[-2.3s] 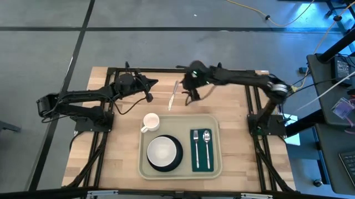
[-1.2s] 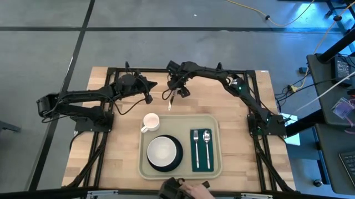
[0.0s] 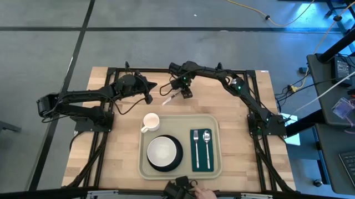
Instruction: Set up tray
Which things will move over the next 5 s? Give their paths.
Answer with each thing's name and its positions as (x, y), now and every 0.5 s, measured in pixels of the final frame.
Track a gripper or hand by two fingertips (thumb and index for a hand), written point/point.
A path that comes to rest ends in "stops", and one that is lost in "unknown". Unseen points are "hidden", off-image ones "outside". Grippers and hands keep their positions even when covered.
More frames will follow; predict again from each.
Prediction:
silver table knife: (175, 95) (179, 92) (182, 91) (185, 93) (187, 96) (187, 98) (185, 98) (184, 100) stops
human hand: (195, 194)/(193, 187) (199, 196)/(197, 190) (201, 197)/(200, 191) outside outside outside outside outside outside outside outside
robot's left gripper: (157, 84)/(157, 84) (157, 84)/(157, 84) (159, 87)/(159, 88) (160, 92)/(160, 92) (158, 94)/(158, 95) (160, 95)/(160, 96) (164, 91)/(165, 96) (169, 93)/(168, 97) (171, 95)/(170, 98) (170, 99)/(170, 99) (170, 100)/(170, 100)
robot's right gripper: (184, 94)/(183, 87) (185, 91)/(184, 88) (193, 93)/(192, 92) (195, 98)/(195, 97) (197, 102)/(197, 100) (198, 105)/(198, 104) (195, 105)/(196, 104) (193, 107)/(193, 106) (192, 107)/(192, 107) stops

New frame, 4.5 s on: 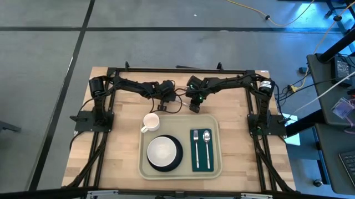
robot's left gripper: (170, 99)/(170, 99) (170, 100)/(170, 100) (170, 101)/(170, 101) (172, 104)/(172, 104) (172, 105)/(172, 105) (172, 105)/(172, 105) (172, 105)/(172, 105) (173, 100)/(172, 102) (174, 93)/(173, 97) stops
robot's right gripper: (191, 107)/(191, 107) (190, 107)/(190, 105) (189, 108)/(190, 102) (194, 104)/(196, 100) (193, 102)/(193, 97) (193, 99)/(193, 95) (194, 100)/(194, 98) (194, 101)/(194, 100) (194, 101)/(194, 100) (193, 103)/(193, 101) (193, 105)/(193, 104)

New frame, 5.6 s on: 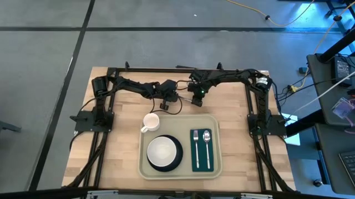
silver table knife: (186, 99) (185, 99) (188, 101) (195, 99) (198, 103) (200, 108) (201, 115) (200, 118) (199, 115) (199, 112) (199, 111)
robot's left gripper: (174, 98)/(174, 98) (175, 97)/(175, 97) (178, 95)/(178, 95) (184, 91)/(184, 91) (186, 92)/(186, 92) (191, 100)/(191, 100) (191, 105)/(191, 105) (190, 107)/(190, 108) (190, 105)/(190, 105) stops
robot's right gripper: (192, 105)/(193, 104) (190, 98)/(191, 94) (193, 93)/(195, 90) (193, 93)/(194, 91) (198, 84)/(200, 80) (202, 101)/(204, 97) (199, 108)/(201, 104) (198, 112)/(201, 106) (197, 113)/(200, 105) (197, 117)/(201, 108) (198, 116)/(200, 111)

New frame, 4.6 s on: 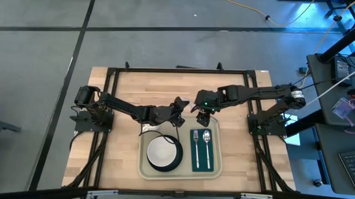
silver table knife: (199, 111) (200, 111) (200, 111) (201, 111) (201, 112) (203, 112) (203, 121) (201, 143) (202, 149) stops
robot's left gripper: (190, 102)/(190, 102) (189, 103)/(189, 103) (189, 104)/(189, 104) (189, 103)/(189, 104) (189, 104)/(189, 104) (187, 101)/(186, 104) (162, 83)/(164, 86) (160, 84)/(162, 87) (162, 88)/(163, 91) stops
robot's right gripper: (197, 117)/(200, 109) (198, 116)/(200, 111) (198, 115)/(200, 112) (199, 115)/(200, 112) (199, 114)/(200, 113) (202, 112)/(202, 111) (201, 123)/(202, 122) (199, 143)/(200, 143) (201, 149)/(203, 149) stops

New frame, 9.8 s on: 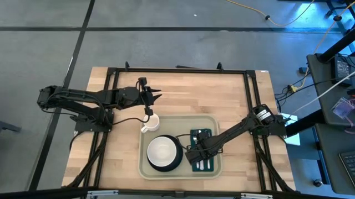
robot's left gripper: (161, 91)/(162, 94) (161, 91)/(162, 94) (164, 98)/(164, 102) (164, 102)/(164, 105) stops
robot's right gripper: (200, 150)/(204, 150) (198, 150)/(202, 147) (209, 137)/(212, 133) (208, 130)/(210, 126) (204, 146)/(204, 142) (208, 155)/(207, 151) (208, 161)/(206, 157) (202, 164)/(200, 160) stops

